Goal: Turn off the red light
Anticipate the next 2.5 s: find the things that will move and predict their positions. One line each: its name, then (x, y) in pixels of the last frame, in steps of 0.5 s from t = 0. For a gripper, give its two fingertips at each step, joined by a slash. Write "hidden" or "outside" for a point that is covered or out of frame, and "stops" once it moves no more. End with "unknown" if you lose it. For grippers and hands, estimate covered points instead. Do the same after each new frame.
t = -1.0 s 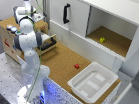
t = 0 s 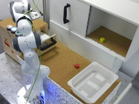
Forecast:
gripper: (29, 22)/(23, 25) (23, 22)/(15, 23) (16, 21)/(8, 22) (13, 19)/(5, 21) (11, 19)/(7, 20) (8, 20)/(8, 21)

